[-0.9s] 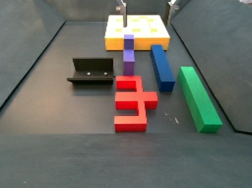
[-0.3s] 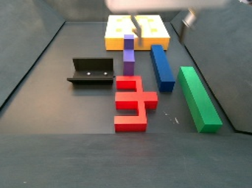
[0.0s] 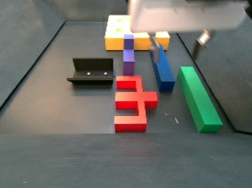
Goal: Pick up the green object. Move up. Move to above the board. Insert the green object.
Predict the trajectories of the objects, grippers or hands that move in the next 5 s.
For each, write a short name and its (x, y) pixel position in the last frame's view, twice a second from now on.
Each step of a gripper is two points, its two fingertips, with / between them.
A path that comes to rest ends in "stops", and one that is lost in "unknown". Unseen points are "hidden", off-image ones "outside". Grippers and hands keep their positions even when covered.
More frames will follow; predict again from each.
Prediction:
green bar: (198, 97) (198, 97) (198, 97) (198, 97) (198, 97) (199, 97) (200, 97) (200, 97) (200, 96) (206, 83) (228, 29)
gripper: (155, 59)/(191, 57) (173, 78)/(209, 78) (179, 86)/(213, 85) (179, 89)/(212, 89) (180, 92)/(213, 92) (181, 97)/(214, 96) (190, 95)/(205, 95) (191, 96)/(206, 96) (191, 95)/(206, 94) (195, 83)/(210, 83) (215, 37)/(236, 37)

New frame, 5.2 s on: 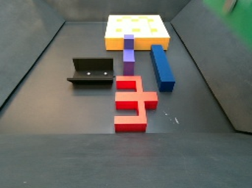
green bar: (237, 8) hidden hidden hidden hidden hidden hidden hidden (145, 10) (145, 16) (145, 20)
gripper: (232, 2)/outside outside outside outside outside outside outside (137, 2)/(148, 2) (138, 10)/(148, 9) (139, 15)/(148, 15) (139, 20)/(148, 19)

